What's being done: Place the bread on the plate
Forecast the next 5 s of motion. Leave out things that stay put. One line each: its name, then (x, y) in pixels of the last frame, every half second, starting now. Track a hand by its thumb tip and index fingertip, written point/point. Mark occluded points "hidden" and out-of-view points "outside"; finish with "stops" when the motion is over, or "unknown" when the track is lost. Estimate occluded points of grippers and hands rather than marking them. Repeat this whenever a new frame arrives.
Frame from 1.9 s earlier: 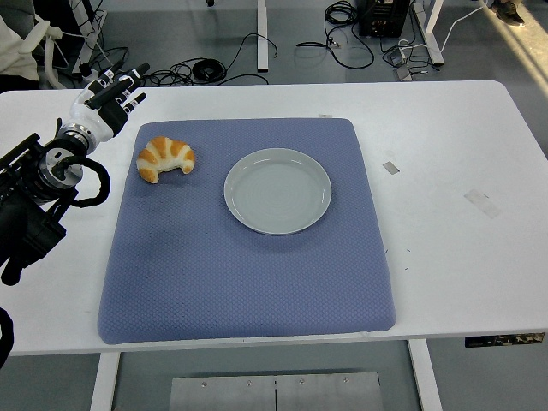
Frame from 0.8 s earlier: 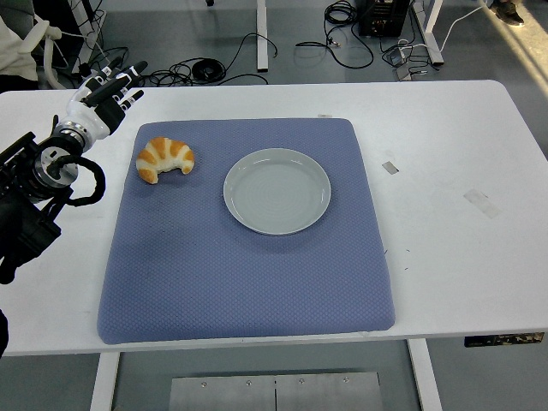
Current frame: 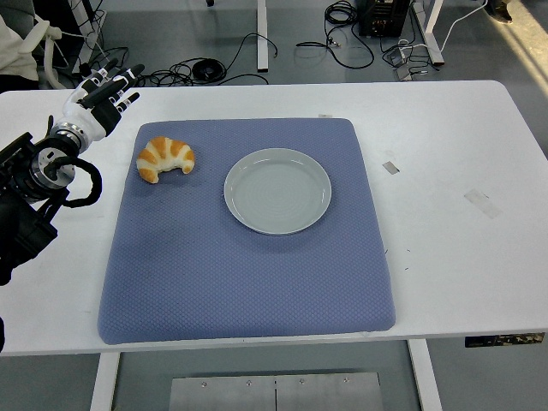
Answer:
croissant bread: (165, 158) (165, 158) (165, 158) (165, 158) (165, 158) (165, 158) (165, 158) (165, 158) (165, 158) (163, 155) (178, 138)
black and white robot hand: (143, 68)/(116, 62) (150, 80)/(122, 72) (155, 82)/(127, 72) (151, 81)/(123, 71) (173, 100)/(146, 79) (176, 116)/(153, 82) (157, 127)/(140, 83) (153, 145)/(145, 100) (157, 164)/(156, 125) (150, 155)/(154, 136) (163, 133)/(169, 125)

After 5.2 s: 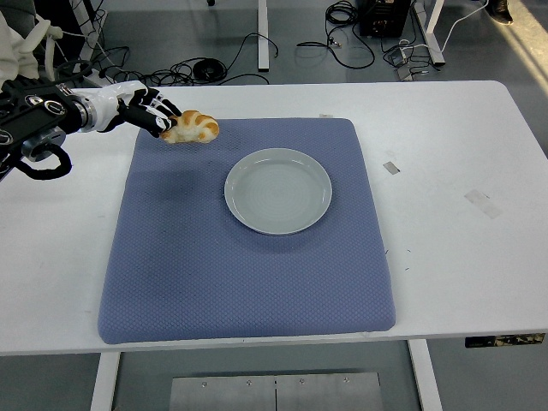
croissant bread: (190, 128) (230, 134) (273, 147) (273, 163) (270, 165) (282, 168) (281, 172) (272, 181) stops
black and white robot hand: (176, 122)/(181, 115) (217, 127)/(222, 119) (260, 138)/(266, 131) (262, 153)/(268, 146) (259, 153)/(265, 148) (270, 157)/(277, 151) (269, 160)/(277, 152) (268, 171)/(278, 135) (267, 144)/(266, 91) (241, 117)/(227, 68) (212, 89)/(187, 52)

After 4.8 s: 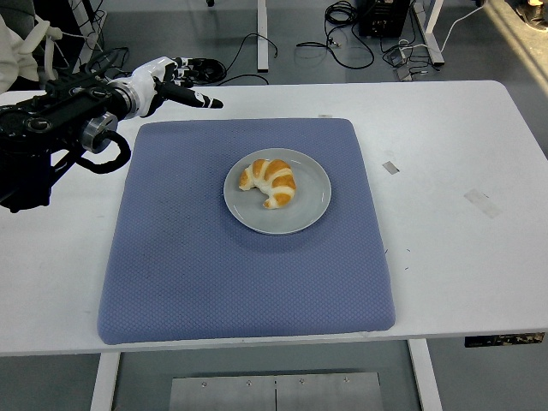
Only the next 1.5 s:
black and white robot hand: (222, 105)/(201, 63) (201, 71)/(171, 40) (179, 50)/(145, 31) (175, 55)/(141, 41)

